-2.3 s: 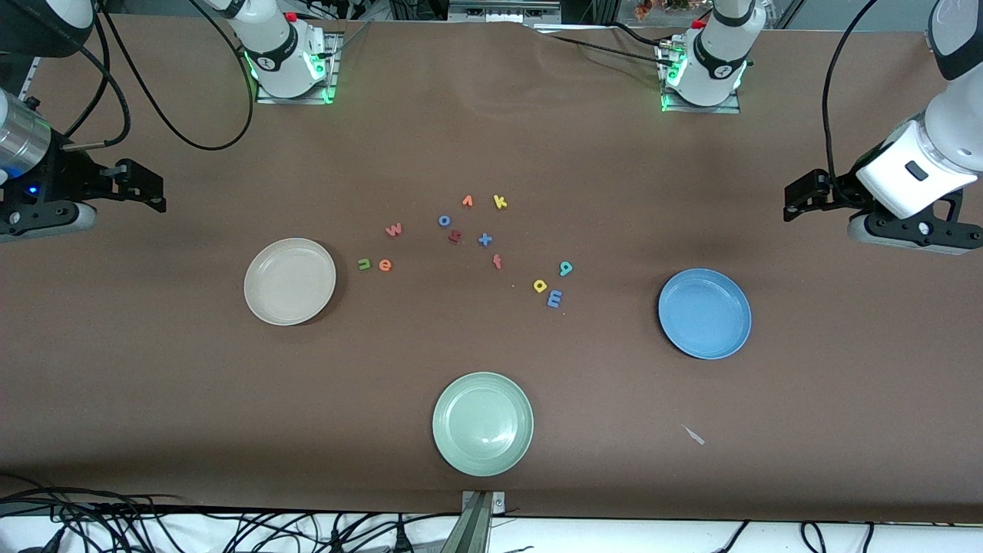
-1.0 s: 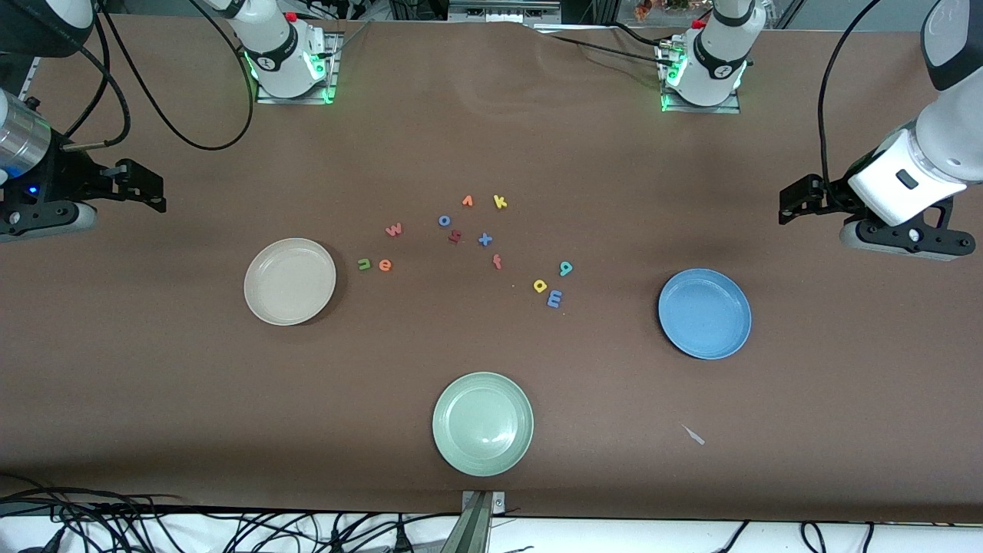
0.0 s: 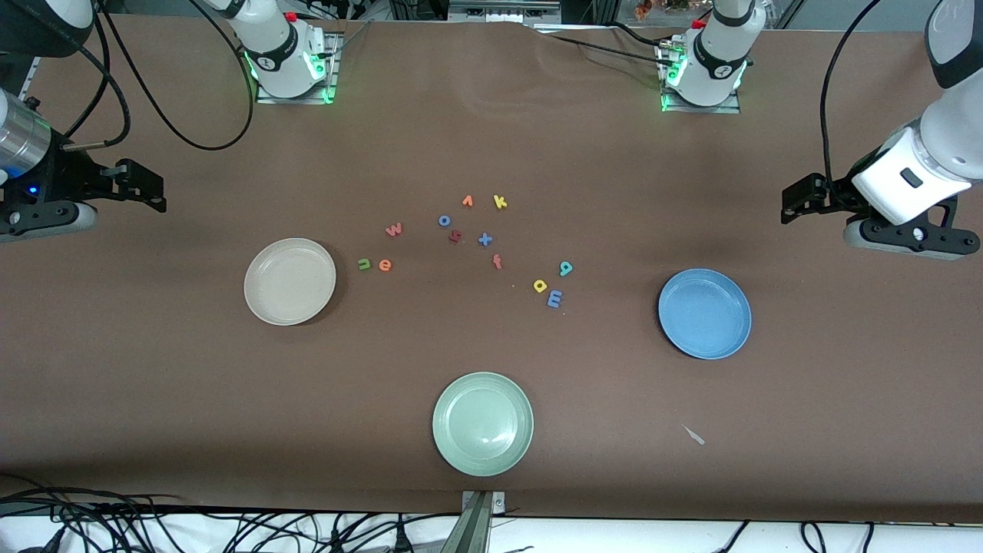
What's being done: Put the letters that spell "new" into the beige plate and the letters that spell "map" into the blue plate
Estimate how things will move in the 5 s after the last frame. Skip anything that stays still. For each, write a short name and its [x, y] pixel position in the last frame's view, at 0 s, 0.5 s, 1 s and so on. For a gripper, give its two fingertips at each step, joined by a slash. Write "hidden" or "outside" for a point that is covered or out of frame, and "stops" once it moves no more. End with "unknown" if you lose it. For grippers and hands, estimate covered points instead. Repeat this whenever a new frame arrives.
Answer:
robot's left gripper: [785, 217]/[845, 226] [787, 217]/[847, 225] [784, 216]/[844, 225] [784, 216]/[843, 225] [782, 216]/[842, 225] [782, 216]/[842, 225] [779, 214]/[839, 224] [779, 214]/[839, 223] [786, 209]/[845, 217] [794, 205]/[854, 213] [782, 196]/[842, 205]
robot's right gripper: [99, 215]/[161, 206] [99, 215]/[161, 206] [99, 215]/[161, 206] [100, 216]/[162, 206] [98, 216]/[160, 207] [105, 220]/[166, 211] [126, 226]/[184, 216] [147, 234]/[203, 222] [239, 266]/[290, 252] [326, 264]/[368, 253] [332, 256]/[371, 245]

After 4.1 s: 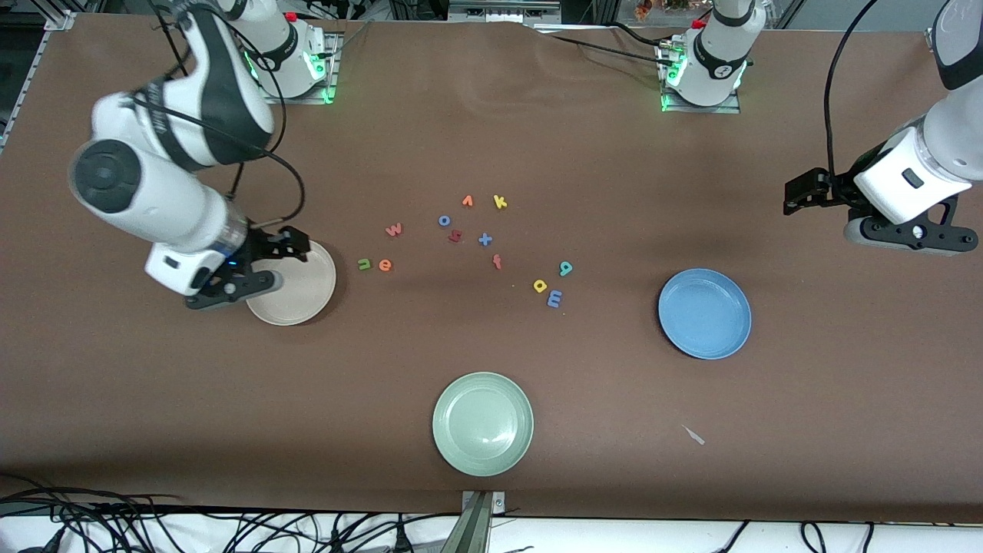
green letter n: [364, 264] hidden hidden hidden hidden hidden hidden hidden [295, 287] stops
robot's right gripper: [253, 270]/[302, 257] [329, 263]/[370, 251] [332, 256]/[371, 245] [339, 263]/[374, 252] [343, 264]/[375, 254] [348, 265]/[373, 256] [355, 264]/[366, 261] [321, 269]/[332, 264] [280, 277]/[305, 267] [349, 262]/[380, 255] [367, 268]/[396, 263]

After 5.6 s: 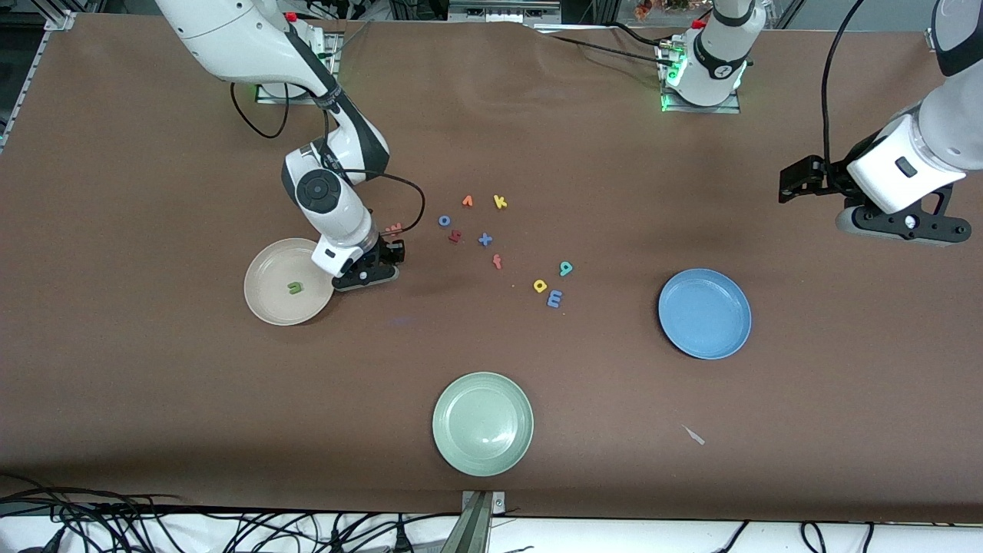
pink letter w: [393, 230] [393, 230] [393, 230] [393, 230] [393, 230] hidden hidden hidden hidden [276, 270] [276, 270]
robot's left gripper: [783, 196]/[843, 205] [784, 196]/[844, 205] [783, 196]/[843, 205] [782, 196]/[842, 205] [783, 196]/[843, 205] [783, 196]/[843, 205] [761, 212]/[818, 222] [664, 264]/[711, 280] [635, 280]/[678, 297] [620, 275]/[662, 293] [607, 271]/[649, 288]
robot's right gripper: [373, 270]/[393, 266] [371, 270]/[382, 267] [297, 273]/[309, 269] [299, 264]/[327, 257] [355, 243]/[384, 240] [380, 228]/[408, 226] [379, 228]/[407, 223] [384, 230]/[399, 227] [326, 249]/[342, 245] [254, 260]/[277, 253] [232, 265]/[278, 253]

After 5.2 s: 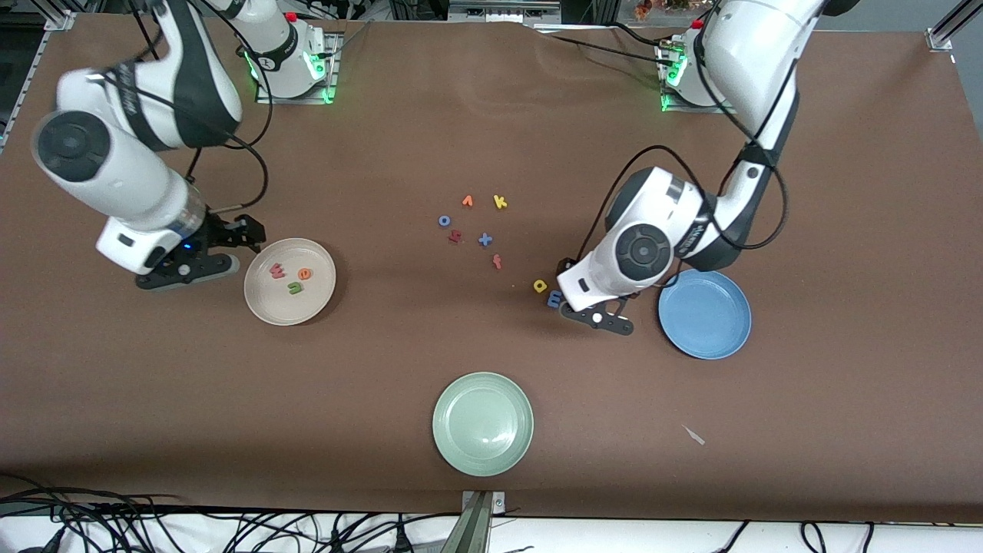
blue letter m: [555, 298] hidden hidden hidden hidden hidden hidden hidden hidden hidden [700, 326]
robot's left gripper: [571, 275]/[613, 288] [559, 284]/[599, 296] [532, 278]/[567, 287] [545, 295]/[574, 300] [545, 297]/[571, 302] [553, 301]/[564, 303] [616, 324]/[628, 328] [705, 332]/[716, 336] [694, 321]/[717, 332] [638, 305]/[678, 323] [588, 287]/[629, 300]
robot's right gripper: [203, 259]/[255, 248] [168, 230]/[224, 220] [145, 223]/[203, 213] [142, 223]/[199, 213] [131, 223]/[190, 215] [117, 225]/[178, 217] stops

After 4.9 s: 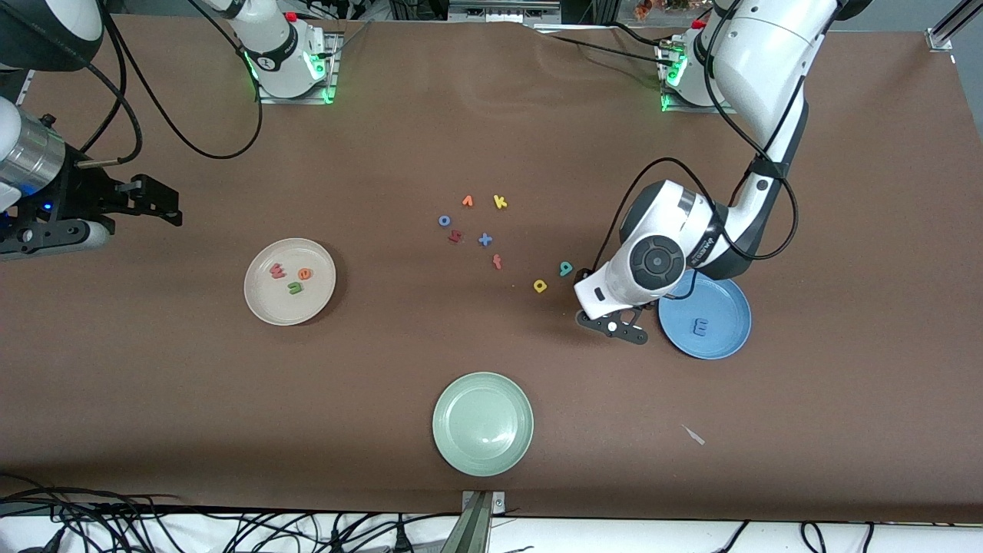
robot's left gripper: [588, 286]/[629, 300] [593, 294]/[636, 307] [589, 297]/[633, 310] [571, 285]/[612, 299] [565, 285]/[607, 297] [580, 297]/[624, 308] [576, 293]/[620, 305] [573, 291]/[617, 304] [564, 288]/[606, 302] [553, 289]/[594, 304] [548, 291]/[588, 306]

